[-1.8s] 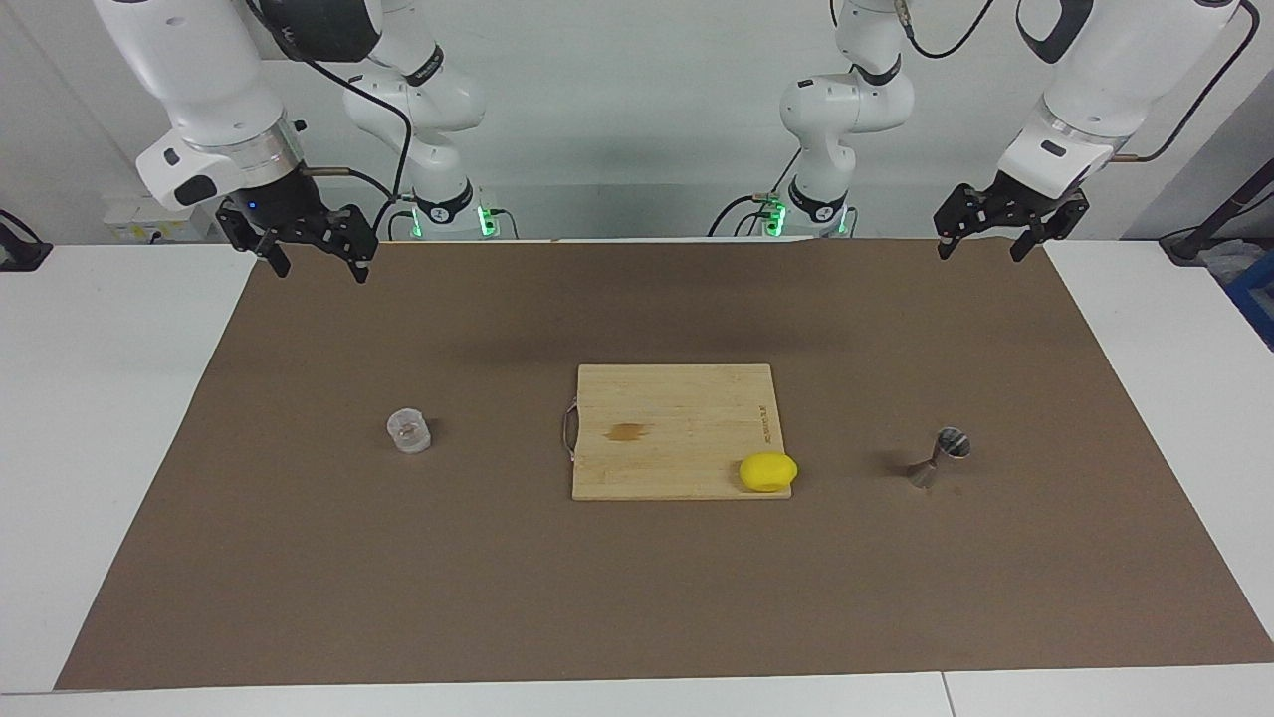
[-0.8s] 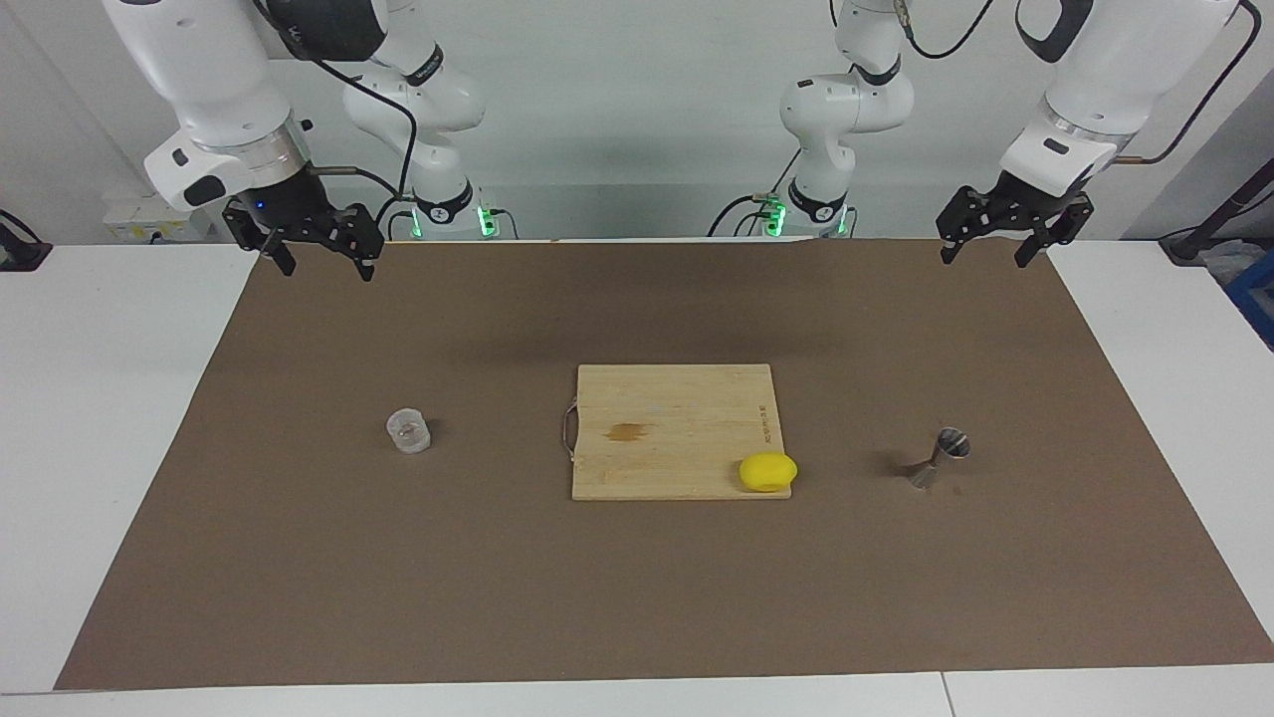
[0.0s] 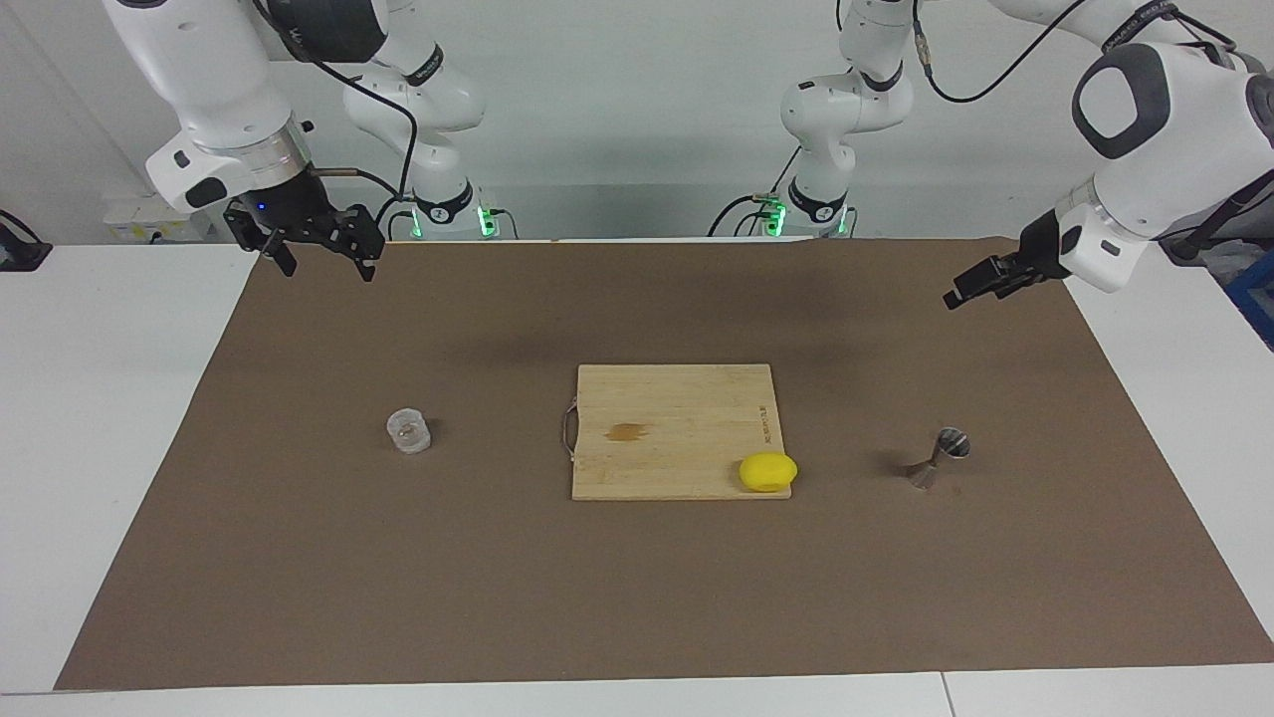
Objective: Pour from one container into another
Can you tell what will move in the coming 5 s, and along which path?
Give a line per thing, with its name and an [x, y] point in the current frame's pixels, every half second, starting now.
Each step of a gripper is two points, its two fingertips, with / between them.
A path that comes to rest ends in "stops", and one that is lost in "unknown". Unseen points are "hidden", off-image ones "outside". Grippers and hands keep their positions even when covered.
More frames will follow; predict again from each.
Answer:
metal jigger: [940, 458] [940, 458] [940, 458] [940, 458] [940, 458] [940, 458] [941, 458] [942, 463] [886, 462] [801, 453] [696, 440]
robot's left gripper: [953, 314]/[991, 298] [974, 376]/[961, 332] [993, 426]/[951, 378] [1005, 448]/[956, 404] [993, 467]/[941, 424] [982, 473]/[934, 432] [980, 471]/[939, 437] [970, 469]/[942, 446] [933, 469]/[904, 443] [791, 451]/[770, 422] [692, 444]/[672, 416]

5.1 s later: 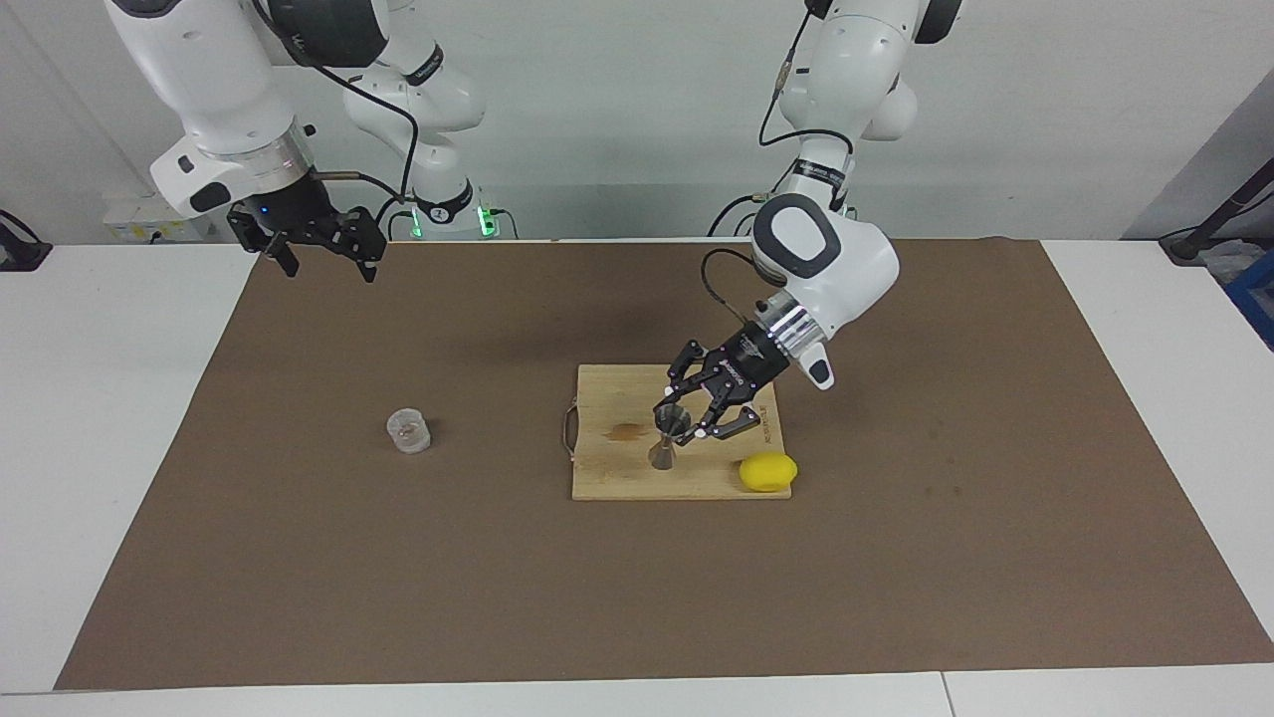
metal jigger: [667, 436] [633, 427] [620, 419] stops
robot's left gripper: [674, 443]/[654, 416] [639, 435]/[619, 410] [625, 427]/[607, 402] [629, 431]/[610, 407] [643, 437]/[609, 392] [626, 416]/[597, 371] [653, 396]/[629, 355] [793, 421]/[778, 390] [919, 418]/[916, 384] [943, 391]/[977, 362] [944, 319]/[1006, 313]
robot's right gripper: [297, 271]/[369, 276] [297, 270]/[369, 276] [297, 270]/[369, 276] [296, 270]/[368, 276] [294, 272]/[366, 278] [301, 270]/[362, 292] [321, 316]/[355, 356] [331, 380]/[350, 427] [344, 405]/[356, 452] [351, 408]/[358, 456] [374, 409]/[378, 456]

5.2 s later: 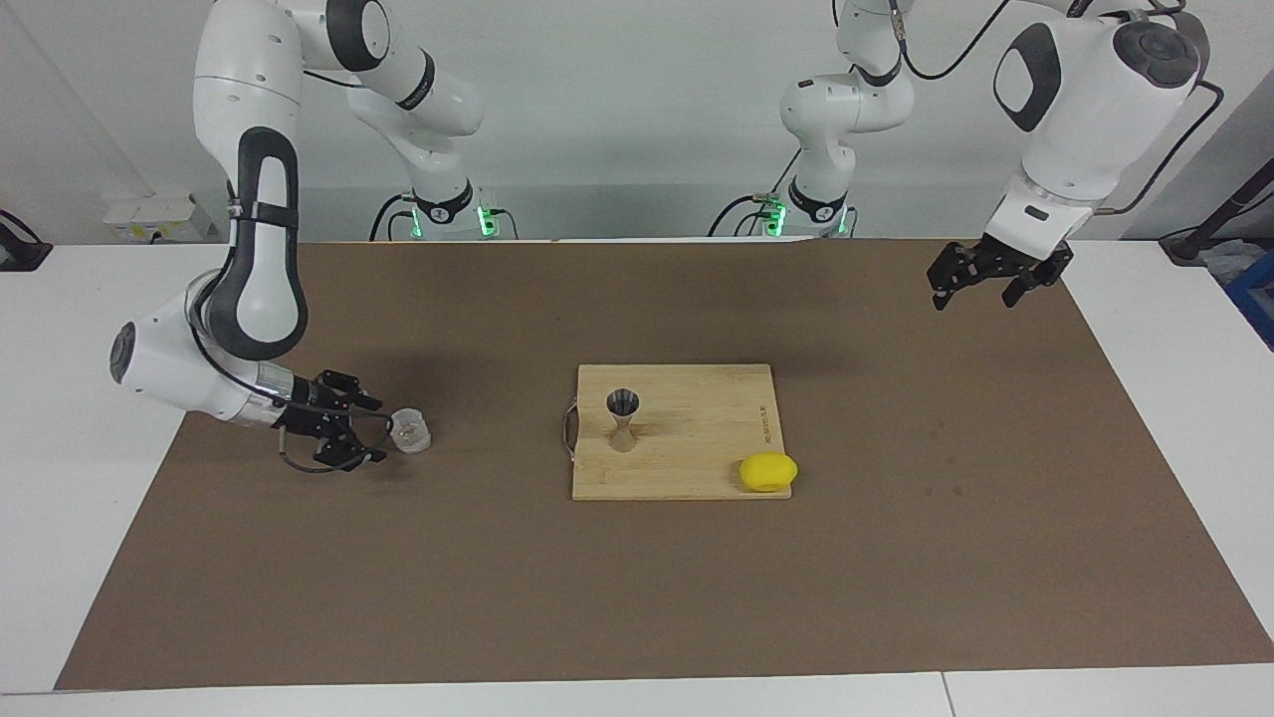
small clear cup: [408, 430] [408, 430] [408, 430] [410, 429] [424, 423] [478, 415] [547, 408] [583, 402] stops
robot's left gripper: [938, 293]/[1003, 291] [942, 262]/[1006, 262] [946, 258]/[1011, 259] [940, 262]/[1005, 264] [940, 263]/[1006, 265] [950, 274]/[1017, 275] stops
robot's right gripper: [384, 409]/[386, 456] [394, 406]/[397, 452] [400, 408]/[403, 454] [407, 417]/[409, 448] [414, 420]/[413, 445] [485, 409]/[483, 437] [548, 400]/[547, 428] [574, 396]/[579, 422] [573, 396]/[583, 420] [577, 393]/[591, 416] [579, 393]/[596, 415]

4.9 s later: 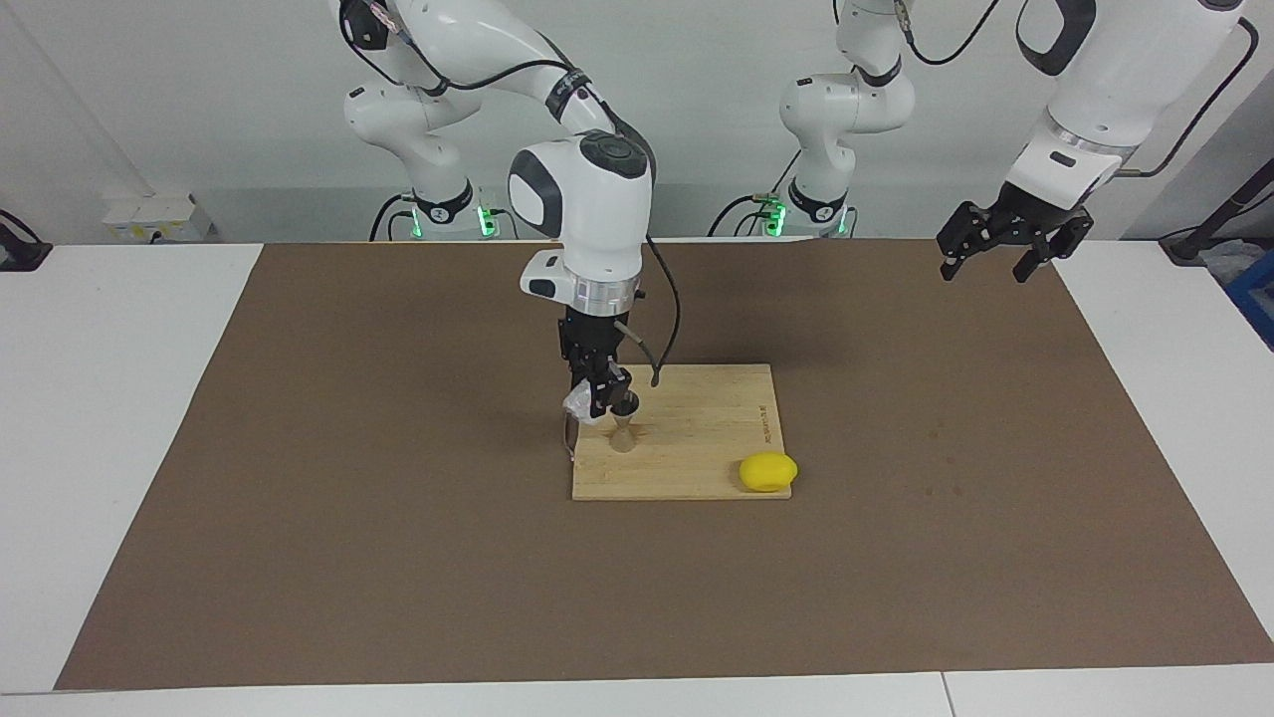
small clear cup: [587, 400] [586, 400] [586, 399] [585, 398] [585, 398] [587, 398] [577, 403] [528, 415] [441, 432] [425, 432] [412, 434]
robot's right gripper: [579, 393]/[596, 414] [575, 396]/[593, 416] [574, 396]/[594, 416] [576, 395]/[597, 415] [576, 395]/[597, 415] [580, 393]/[599, 413] [569, 396]/[582, 420] [516, 412]/[521, 439] [437, 424]/[437, 451] [424, 424]/[422, 451] [411, 423]/[408, 456]

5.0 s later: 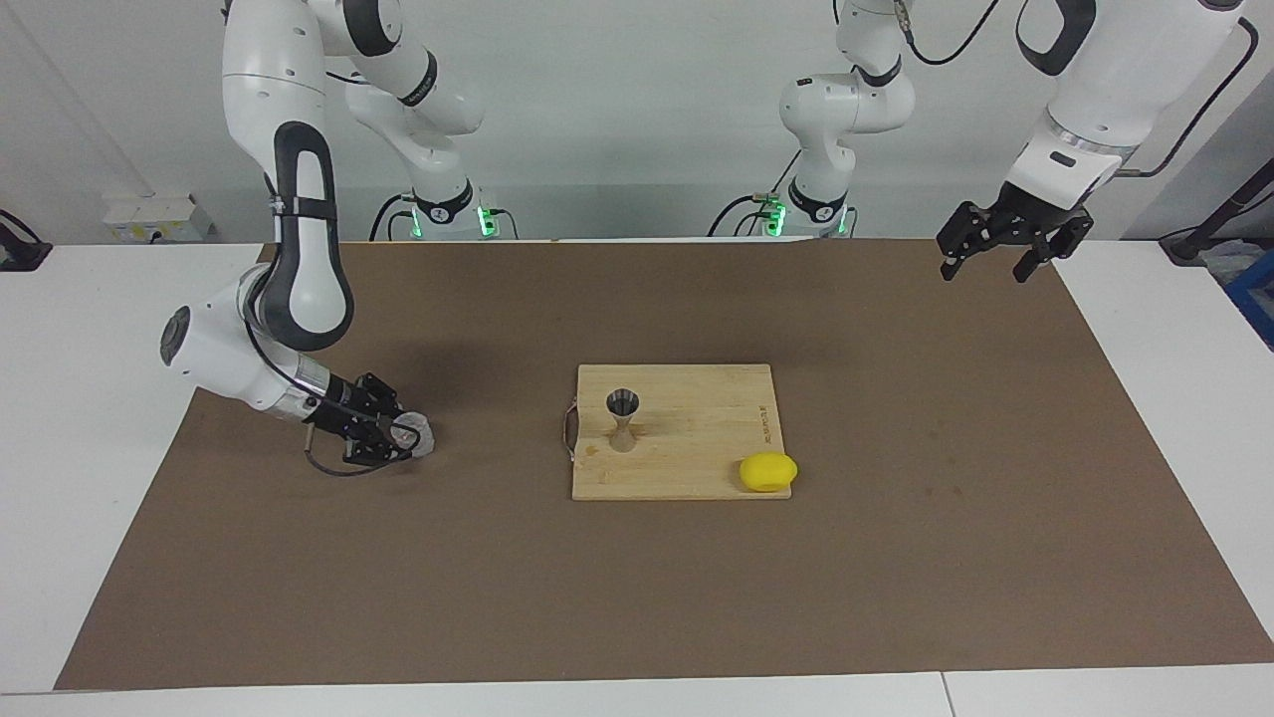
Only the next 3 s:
robot's right gripper: [411, 423]/[408, 456] [385, 406]/[396, 446] [356, 387]/[396, 408] [359, 366]/[416, 375] [319, 299]/[387, 306] [311, 264]/[380, 273] [315, 260]/[384, 268]

